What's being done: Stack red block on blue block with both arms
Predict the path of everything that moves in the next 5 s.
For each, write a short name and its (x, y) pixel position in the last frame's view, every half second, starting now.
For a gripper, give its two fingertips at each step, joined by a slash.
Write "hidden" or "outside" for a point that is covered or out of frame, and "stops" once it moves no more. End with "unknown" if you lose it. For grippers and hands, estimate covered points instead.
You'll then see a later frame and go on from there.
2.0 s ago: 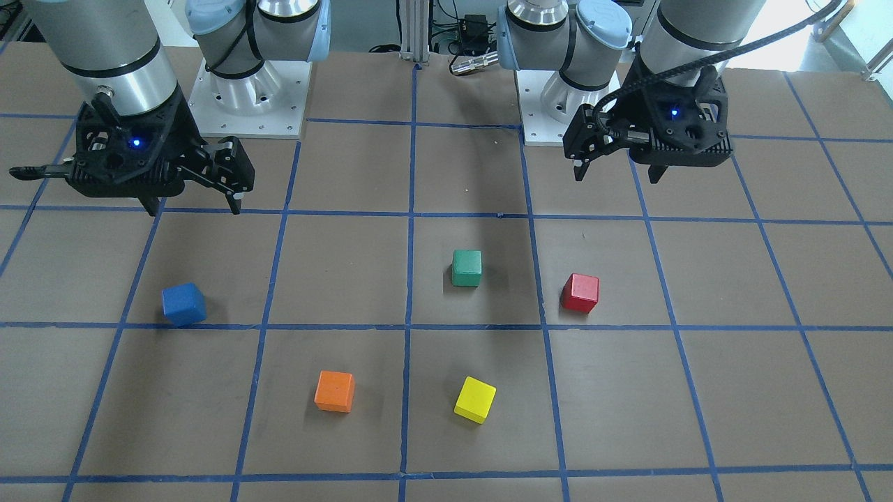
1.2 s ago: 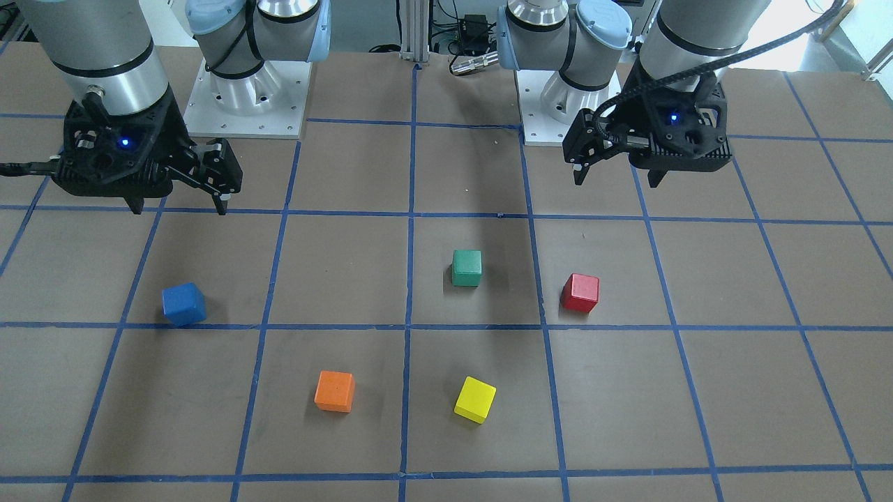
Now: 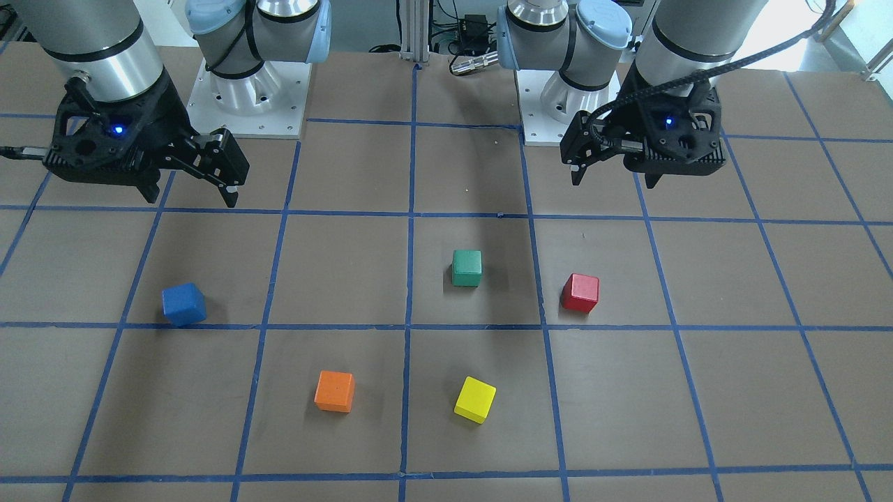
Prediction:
red block: (580, 293) (580, 293) (580, 293) (580, 293) (580, 293) (575, 296) (525, 321) (449, 322) (403, 323) hidden hidden
robot's left gripper: (645, 183)/(578, 181) (634, 205)/(571, 199) (638, 258)/(582, 248) (620, 286)/(570, 276) (605, 299)/(559, 289) (593, 303)/(566, 297) (540, 326)/(509, 323) (443, 335)/(412, 333) (424, 330)/(394, 327) (447, 332)/(394, 328) (524, 307)/(463, 301)
robot's right gripper: (232, 203)/(160, 199) (232, 202)/(159, 198) (230, 203)/(157, 198) (227, 203)/(154, 198) (227, 203)/(154, 198) (227, 203)/(154, 198) (219, 205)/(146, 199) (204, 209)/(131, 201) (199, 211)/(126, 203) (199, 211)/(127, 203) (206, 214)/(135, 206)

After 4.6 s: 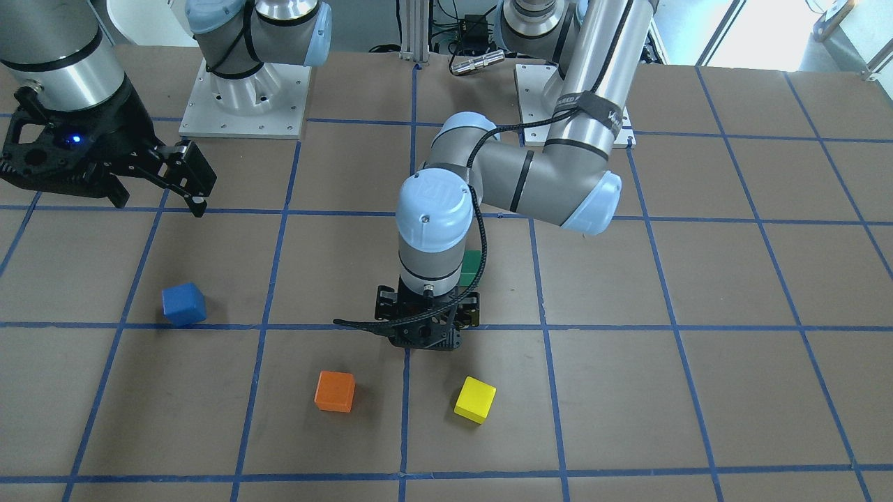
red block: hidden hidden (406, 326) (406, 326) (406, 326) (406, 326) (406, 326) (394, 324) (379, 321) (363, 319) (295, 309)
robot's left gripper: (455, 331)/(401, 328) (558, 296)/(495, 289) (635, 211)/(565, 206) (641, 188)/(571, 183) stops
robot's right gripper: (200, 212)/(128, 204) (209, 215)/(138, 208) (267, 255)/(197, 254) (348, 297)/(285, 299) (402, 308)/(345, 307) (424, 323)/(370, 323) (429, 322)/(378, 323) (428, 322)/(380, 323) (421, 324)/(391, 325) (396, 316)/(364, 315) (280, 289)/(244, 290)

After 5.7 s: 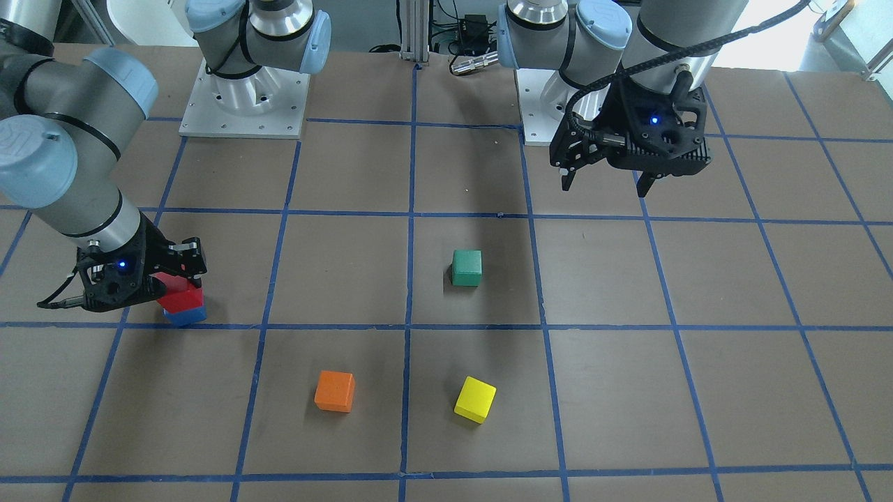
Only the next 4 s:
robot's right gripper: (198, 284)/(164, 292) (192, 286)/(158, 296) (189, 287)/(156, 296) (187, 287)/(154, 297) (190, 286)/(148, 297) (180, 277)/(120, 292) (153, 239)/(83, 247) (213, 227)/(141, 229) (232, 222)/(162, 221)

